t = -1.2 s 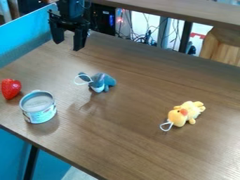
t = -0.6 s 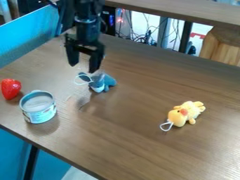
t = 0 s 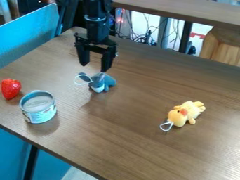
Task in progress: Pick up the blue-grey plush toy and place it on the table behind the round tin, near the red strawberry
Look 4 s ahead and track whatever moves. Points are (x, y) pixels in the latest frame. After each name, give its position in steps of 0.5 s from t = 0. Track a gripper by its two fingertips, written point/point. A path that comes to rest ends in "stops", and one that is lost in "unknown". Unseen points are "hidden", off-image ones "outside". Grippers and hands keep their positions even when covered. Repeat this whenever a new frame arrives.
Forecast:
blue-grey plush toy: (99, 82) (96, 80) (85, 68) (74, 57) (61, 52) (47, 60) (34, 67) (40, 66) (42, 64)
black robot gripper: (84, 65)/(104, 72) (91, 71)/(111, 78) (80, 63)/(98, 69) (68, 55)/(86, 60) (56, 54)/(72, 58) (42, 62)/(58, 66) (28, 70)/(43, 73) (25, 48)/(46, 50) (23, 36)/(45, 43)

